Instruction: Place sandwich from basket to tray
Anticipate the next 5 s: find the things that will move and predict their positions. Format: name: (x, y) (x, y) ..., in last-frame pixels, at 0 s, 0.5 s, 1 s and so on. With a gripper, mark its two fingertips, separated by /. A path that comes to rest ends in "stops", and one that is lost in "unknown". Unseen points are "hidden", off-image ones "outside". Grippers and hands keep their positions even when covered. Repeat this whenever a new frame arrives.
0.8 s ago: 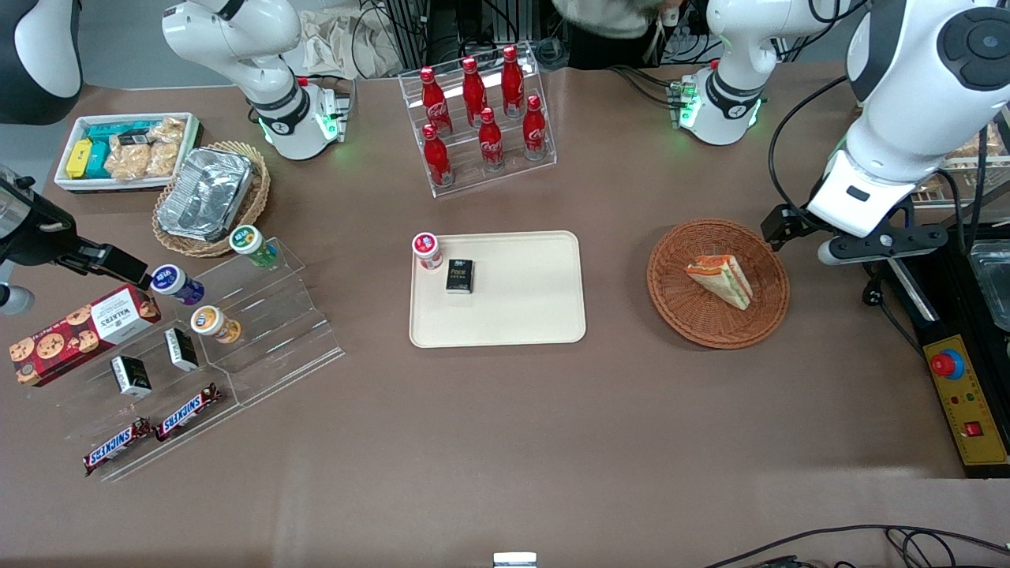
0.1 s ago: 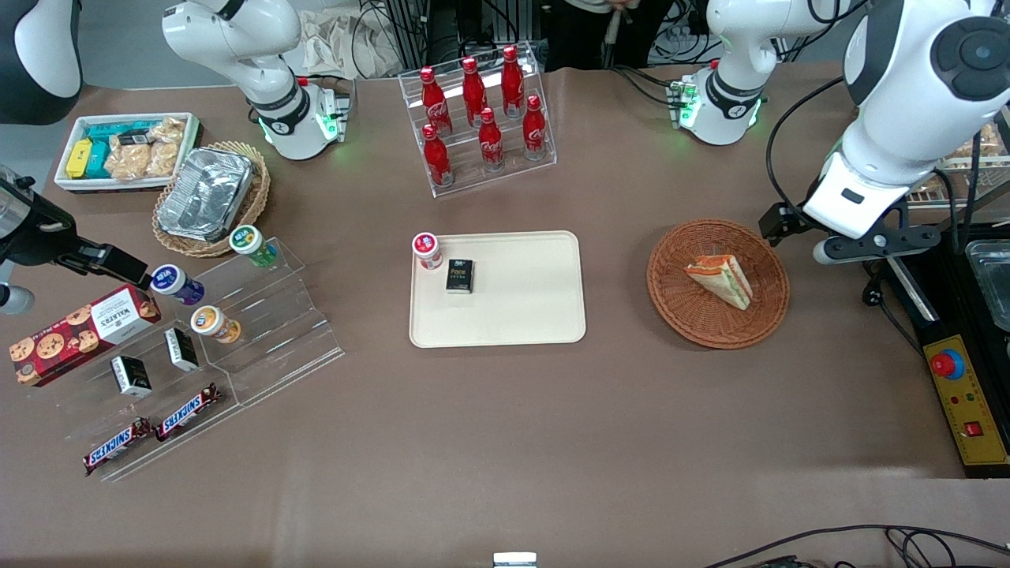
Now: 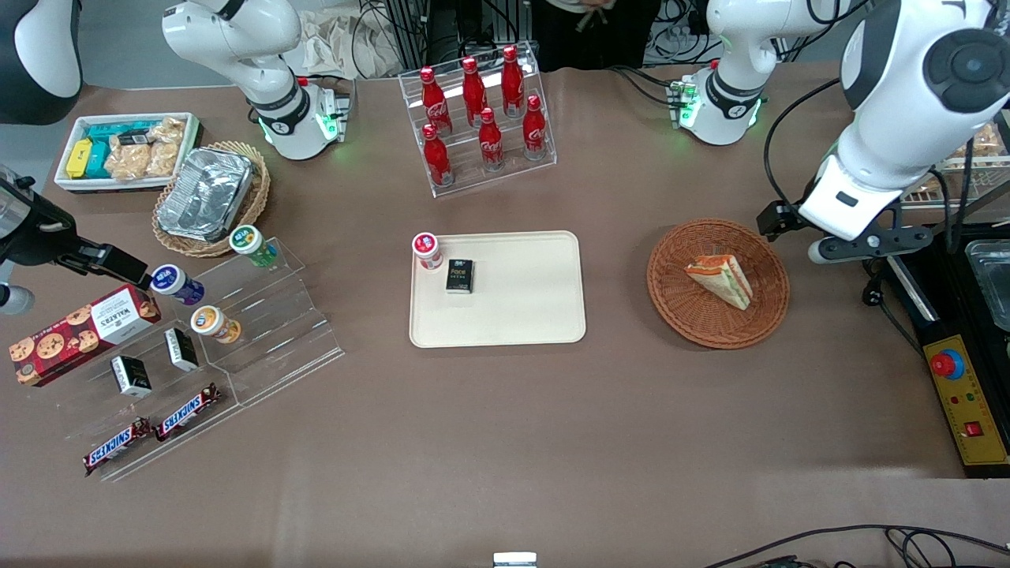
wrapped triangular sandwich: (721, 279) (721, 279) (721, 279) (721, 279) (721, 279) (721, 279) (719, 280) (742, 269) (764, 260) (718, 268) (635, 281)
gripper: (771, 238)/(830, 229) (758, 250)/(812, 239) (743, 262)/(787, 245) (727, 274)/(761, 250) (714, 284)/(744, 258) (711, 284)/(737, 260) (715, 277)/(723, 270) (744, 268)/(753, 261) (767, 244)/(777, 241) (727, 245)/(737, 243) (626, 254)/(635, 255)

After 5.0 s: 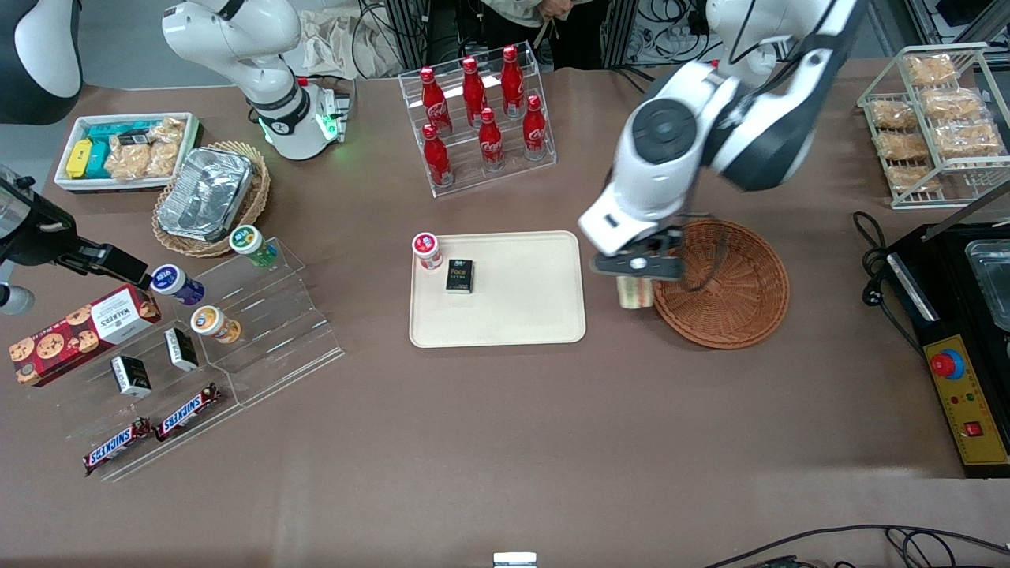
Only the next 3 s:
wrapped triangular sandwich: (636, 281) (594, 286) (559, 291) stops
gripper: (628, 254)/(637, 255) (569, 269)/(577, 270) (552, 273)/(559, 274) (547, 278)/(576, 280) (603, 281)/(651, 277) (715, 268)/(773, 263) (781, 236)/(845, 225)

